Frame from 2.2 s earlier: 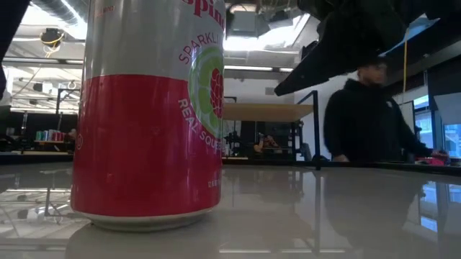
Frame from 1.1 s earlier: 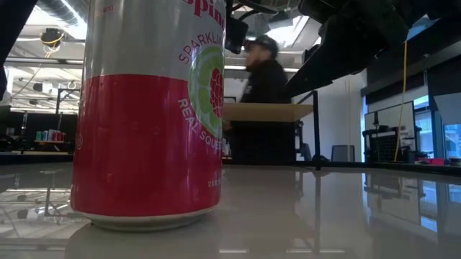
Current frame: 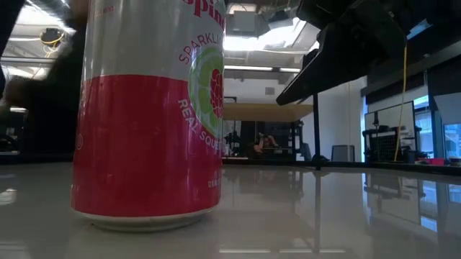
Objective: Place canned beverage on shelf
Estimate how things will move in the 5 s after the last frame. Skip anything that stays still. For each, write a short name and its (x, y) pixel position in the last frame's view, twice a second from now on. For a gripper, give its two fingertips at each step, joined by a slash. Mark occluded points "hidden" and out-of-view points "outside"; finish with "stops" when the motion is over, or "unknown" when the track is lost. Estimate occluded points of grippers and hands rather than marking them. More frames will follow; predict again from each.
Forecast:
robot's left gripper: (177, 89)/(168, 86) (142, 80)/(133, 76) (162, 116)/(155, 112) (175, 120)/(171, 118) (175, 121)/(169, 119) (175, 122)/(168, 119) (167, 123)/(152, 118) (168, 121)/(157, 117) stops
robot's right gripper: (282, 98)/(277, 103) (255, 64)/(256, 76) (204, 81)/(213, 94) (193, 87)/(204, 99) (171, 96)/(183, 106) (174, 100)/(185, 107) (203, 31)/(213, 43) (229, 29)/(242, 35) (233, 59)/(245, 65) (230, 72)/(241, 77) (227, 70)/(243, 77)

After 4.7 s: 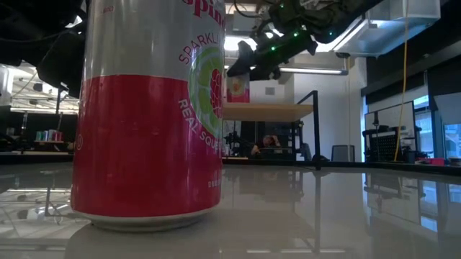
raspberry lime Spindrift can: (150, 99) (150, 99) (150, 99) (150, 99) (150, 99) (150, 99) (161, 99) (212, 100) (217, 102) (221, 105) (225, 107)
robot's left gripper: (168, 121)/(156, 117) (168, 121)/(156, 117) (164, 121)/(148, 112) (152, 119)/(116, 99) (150, 125)/(80, 90) (173, 115)/(127, 78) (163, 117)/(74, 63) (197, 133)/(172, 113) (193, 141)/(181, 137) (206, 134)/(158, 99) (219, 147)/(206, 135)
robot's right gripper: (229, 72)/(241, 77) (226, 58)/(242, 65) (240, 28)/(251, 39) (275, 29)/(263, 55) (245, 45)/(240, 76) (221, 72)/(224, 97) (223, 74)/(225, 99) (228, 85)/(229, 108) (277, 116)/(273, 130) (268, 113)/(260, 135) (269, 129)/(262, 146)

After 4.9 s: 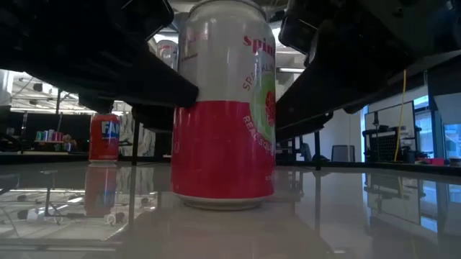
raspberry lime Spindrift can: (225, 106) (228, 109) (231, 111) (233, 109) (236, 111) (240, 98) (243, 76) (246, 54) (242, 19) (238, 41) (240, 72)
robot's left gripper: (221, 143)/(208, 128) (193, 155)/(187, 164) (176, 159)/(157, 177) (180, 154)/(163, 169) (188, 146)/(174, 154) (209, 144)/(197, 145) (213, 141)/(205, 140) (196, 115)/(169, 111) (147, 96)/(91, 95) (141, 104)/(82, 102) (141, 103)/(83, 94)
robot's right gripper: (266, 124)/(259, 142) (270, 127)/(262, 146) (249, 21)/(244, 67) (230, 23)/(227, 69) outside/(225, 46) (243, 22)/(239, 66) (226, 54)/(225, 91) (225, 42)/(225, 68) outside/(240, 8) (232, 14)/(235, 26) (231, 53)/(236, 62)

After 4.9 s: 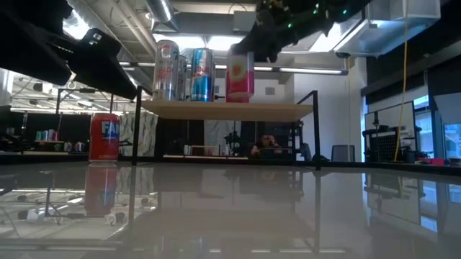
robot's right gripper: (233, 48)/(238, 57) (230, 58)/(235, 67) (229, 51)/(235, 59) (270, 19)/(273, 34) (351, 34)/(353, 52) (394, 44)/(403, 57) (453, 62)/(460, 68) outside outside outside outside

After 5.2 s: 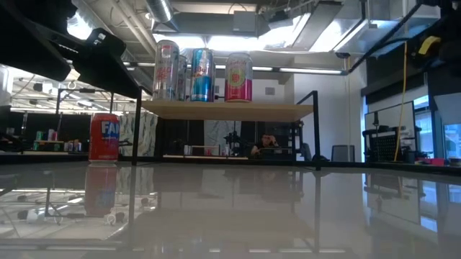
orange Fanta can: hidden (460, 131) (440, 106) (392, 53) (328, 12) (294, 37) (292, 64) (293, 69) (289, 76) (286, 82) (284, 86)
robot's left gripper: (143, 103)/(81, 91) (146, 102)/(87, 89) (147, 100)/(89, 86) (146, 101)/(88, 88) (154, 110)/(95, 107) (178, 117)/(139, 122) (189, 126)/(163, 133) (192, 121)/(168, 122) (199, 121)/(183, 123) stops
robot's right gripper: outside outside (457, 114)/outside (389, 43)/(394, 59) outside/(333, 5) (284, 36)/(295, 43) (293, 63)/(303, 67) (288, 63)/(297, 68) (287, 82)/(295, 87) (285, 83)/(293, 89) (286, 79)/(294, 86)

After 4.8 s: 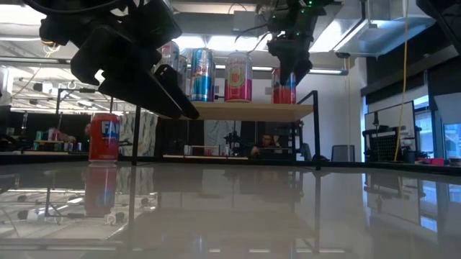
orange Fanta can: (104, 138) (104, 138) (104, 138) (104, 138) (104, 138) (104, 138) (104, 138) (104, 138) (104, 138) (102, 132) (94, 116)
robot's left gripper: (199, 122)/(184, 124) (196, 121)/(180, 121) (148, 78)/(134, 60) (129, 55)/(119, 36) (112, 80)/(125, 75) (96, 91)/(116, 92) (96, 101)/(118, 107) (100, 115)/(121, 121) (100, 128)/(117, 132) (95, 124)/(107, 129) (93, 108)/(102, 106)
robot's right gripper: (283, 83)/(292, 88) (292, 55)/(300, 64) (301, 31)/(305, 44) (303, 47)/(300, 62) (297, 60)/(289, 74) (304, 57)/(291, 73) (299, 56)/(288, 72) (298, 63)/(287, 78) stops

